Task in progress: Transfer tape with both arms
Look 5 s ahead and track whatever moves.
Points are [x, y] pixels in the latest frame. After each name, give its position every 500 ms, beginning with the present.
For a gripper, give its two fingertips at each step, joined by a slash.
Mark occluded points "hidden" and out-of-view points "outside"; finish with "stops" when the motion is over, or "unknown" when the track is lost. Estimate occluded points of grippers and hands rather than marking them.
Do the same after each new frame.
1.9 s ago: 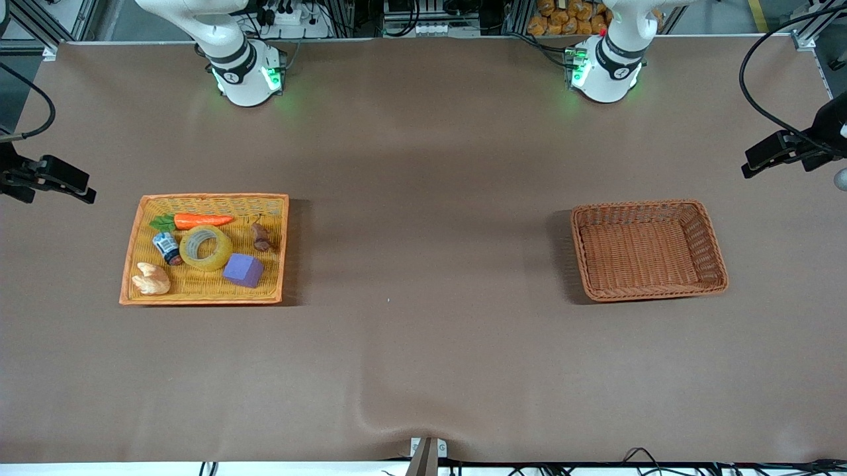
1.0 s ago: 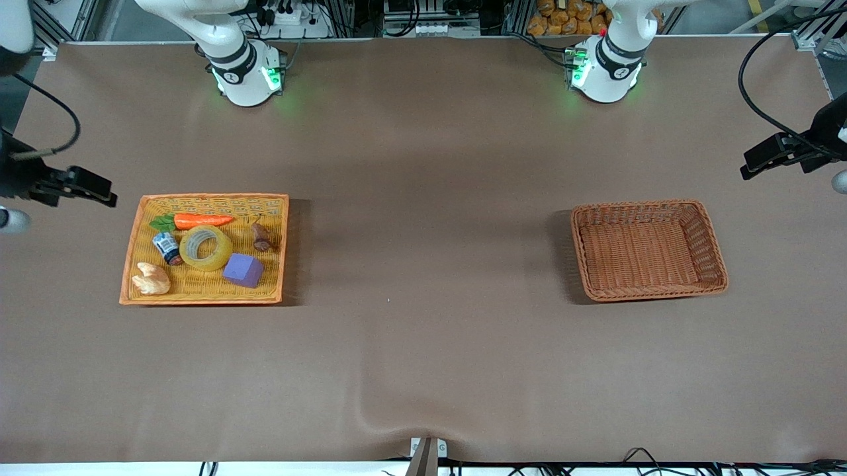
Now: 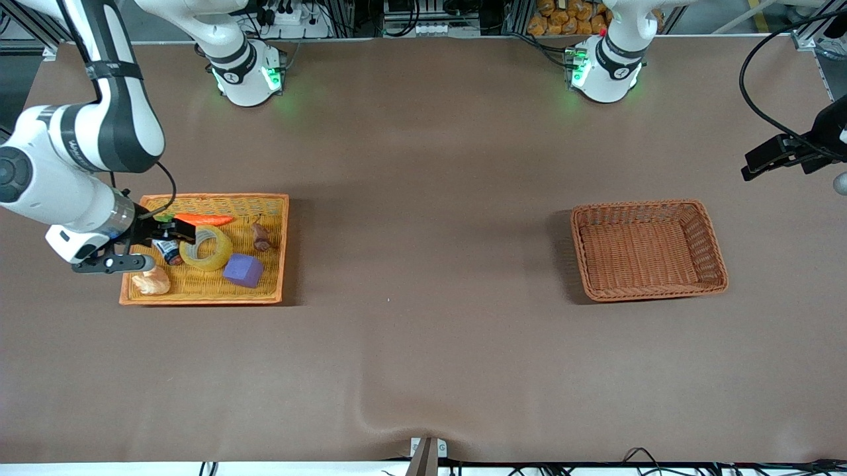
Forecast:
yellow tape roll: [206, 247] [206, 247] [206, 247] [206, 247] [206, 247] [206, 247] [209, 246] [230, 237] [250, 228] [287, 216] [376, 215]
robot's left gripper: [747, 176]/[801, 169] [746, 177]/[801, 170] [745, 179]/[799, 172] [745, 179]/[799, 172] [745, 179]/[799, 172] [745, 179]/[800, 172] [746, 179]/[800, 172] [756, 179]/[810, 171] [756, 179]/[810, 171] [753, 180]/[807, 171] [732, 186]/[785, 180]
robot's right gripper: [151, 243]/[192, 240] [174, 239]/[212, 236] [189, 247]/[225, 244] [195, 247]/[229, 245] [200, 245]/[232, 243] [211, 244]/[229, 243] [218, 243]/[226, 242] [206, 232]/[215, 231] [212, 221]/[222, 219] [297, 208]/[306, 207] [395, 205]/[404, 205]

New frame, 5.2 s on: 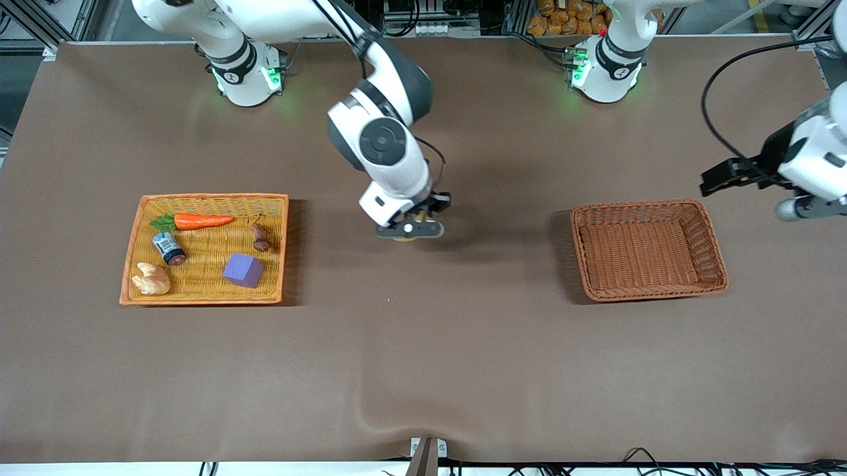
yellow tape roll: [409, 219] [421, 230] [419, 233] [418, 234] [418, 234] [418, 234] [418, 234] [418, 234] [427, 233] [467, 229] [506, 225]
robot's left gripper: [703, 192]/[754, 184] [660, 211]/[707, 202] [656, 214]/[703, 206] [664, 216]/[711, 206] [599, 220]/[644, 210] [507, 232]/[548, 218] [443, 239]/[478, 224] [426, 237]/[458, 224] [424, 234]/[445, 226] [433, 235]/[441, 232] [514, 219]/[523, 215]
robot's right gripper: [422, 213]/[431, 213] [437, 228]/[445, 228] [432, 229]/[441, 229] [425, 230]/[446, 231] [421, 229]/[458, 230] [366, 218]/[409, 220] [290, 218]/[334, 222] [193, 217]/[238, 219] [118, 214]/[167, 217] [65, 187]/[115, 191] [44, 179]/[97, 183]

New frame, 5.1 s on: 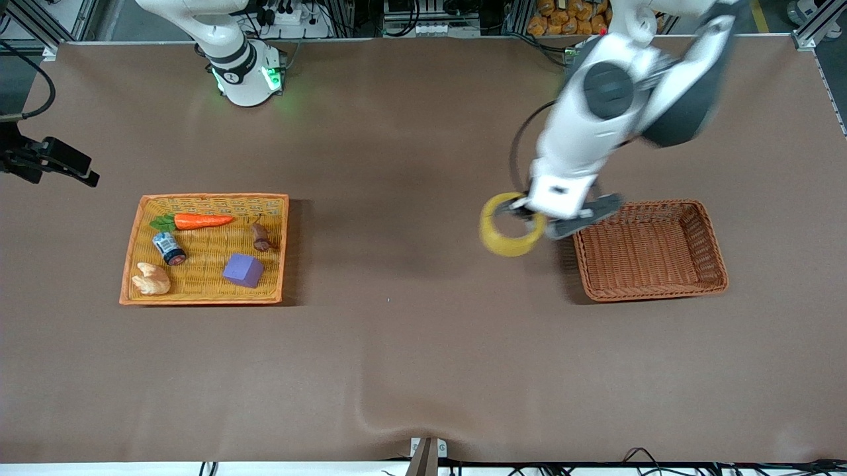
yellow tape roll: [511, 225] [619, 224] [653, 235] [648, 243] [644, 245] stops
robot's left gripper: [530, 216]/[539, 212] [642, 218]/[651, 214] [674, 230]/[682, 226] [659, 242]/[666, 238] [654, 243]/[660, 239] [662, 253]/[687, 240] [719, 238]/[758, 221] [728, 224]/[772, 209] [692, 202]/[741, 192] [698, 188]/[747, 176] [708, 173]/[760, 166]

